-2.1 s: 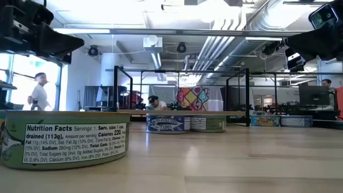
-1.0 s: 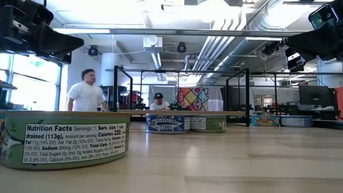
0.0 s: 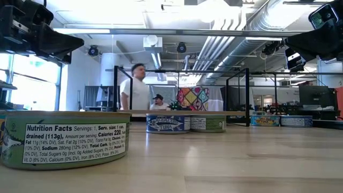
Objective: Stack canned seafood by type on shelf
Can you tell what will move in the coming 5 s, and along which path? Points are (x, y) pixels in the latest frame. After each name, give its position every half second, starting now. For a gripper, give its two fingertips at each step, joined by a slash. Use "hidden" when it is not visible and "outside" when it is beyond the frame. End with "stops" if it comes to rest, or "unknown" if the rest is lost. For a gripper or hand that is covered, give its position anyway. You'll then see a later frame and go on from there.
robot's left gripper: (83, 43)/(83, 43) (83, 43)/(83, 43) (84, 35)/(84, 35) (81, 24)/(81, 24) (88, 29)/(88, 29) (91, 34)/(88, 30) (90, 32)/(87, 26) (88, 25)/(86, 19) (86, 26)/(83, 21) (82, 20)/(82, 20) (87, 28)/(87, 28)

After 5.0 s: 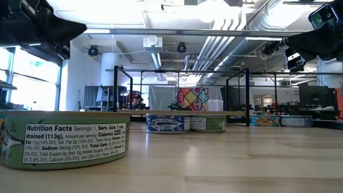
robot's left gripper: (87, 28)/(87, 28) (88, 26)/(88, 26) (88, 27)/(87, 27) (87, 26)/(87, 26) (86, 25)/(86, 25) (82, 19)/(82, 19) (79, 14)/(79, 14) outside outside outside outside

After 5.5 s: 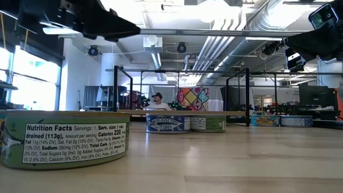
blue tuna can: (168, 124) (168, 124) (168, 124) (165, 123) (165, 123) (165, 123) (164, 123) (163, 121) (156, 110) (151, 95) (147, 96)
robot's left gripper: (141, 32)/(137, 29) (157, 66)/(148, 66) (173, 106)/(165, 115) (160, 115)/(154, 122) (158, 118)/(155, 122) (159, 101)/(154, 107) (154, 119)/(151, 123) (152, 120)/(152, 120) (148, 102)/(148, 102) (147, 82)/(147, 82) (144, 88)/(144, 88)

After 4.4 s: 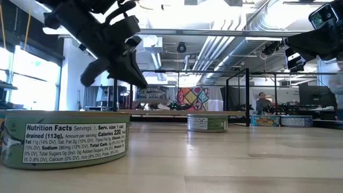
blue tuna can: (152, 95) (147, 95) (145, 101) (146, 103) (148, 104) (151, 105) (147, 105) (144, 105) stops
robot's left gripper: (146, 85)/(146, 85) (145, 87)/(145, 87) (144, 94)/(144, 94) (153, 80)/(153, 80) (156, 84)/(156, 84) (156, 100)/(156, 100) (147, 101)/(147, 101) (151, 96)/(151, 96) (159, 65)/(159, 65) (143, 53)/(143, 53) (137, 60)/(137, 60)

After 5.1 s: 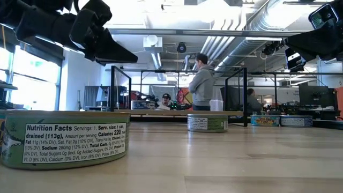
green tuna can: (207, 123) (207, 123) (207, 123) (207, 123) (205, 123) (198, 123) (185, 123) (184, 123) (182, 124) (177, 124) (171, 123)
robot's left gripper: (137, 60)/(137, 60) (137, 59)/(137, 59) (130, 52)/(130, 52) (121, 44)/(121, 44) (121, 43)/(121, 43) (126, 60)/(126, 60) (127, 61)/(127, 61) (146, 93)/(146, 93) (157, 115)/(157, 115) (137, 104)/(137, 104) (137, 102)/(137, 102)
robot's right gripper: (287, 42)/(286, 43) outside (251, 29)/(250, 30) (212, 48)/(204, 54) (224, 117)/(219, 112) (210, 121)/(207, 119) (175, 87)/(177, 92) (204, 118)/(208, 118) (207, 121)/(208, 123) (208, 106)/(198, 100) (190, 131)/(188, 128)

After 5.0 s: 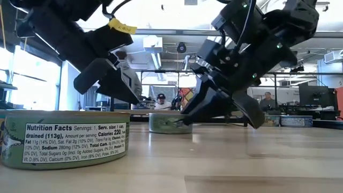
green tuna can: (171, 123) (173, 124) (152, 100) (160, 95) (175, 102) (178, 105) stops
robot's left gripper: (137, 102)/(137, 102) (126, 71)/(126, 71) (96, 70)/(96, 70) (91, 82)/(91, 82) (94, 79)/(94, 79) (96, 78)/(96, 78) (97, 77)/(97, 77) (99, 74)/(99, 74) (106, 63)/(106, 63) (109, 61)/(109, 61) (110, 62)/(110, 62)
robot's right gripper: (190, 131)/(188, 128) (177, 117)/(177, 117) (151, 83)/(151, 83) (153, 79)/(153, 79) (173, 96)/(173, 96) (172, 99)/(172, 99) (172, 82)/(174, 82) (275, 49)/(268, 53) outside (296, 106)/(297, 105) (275, 108)/(277, 107)

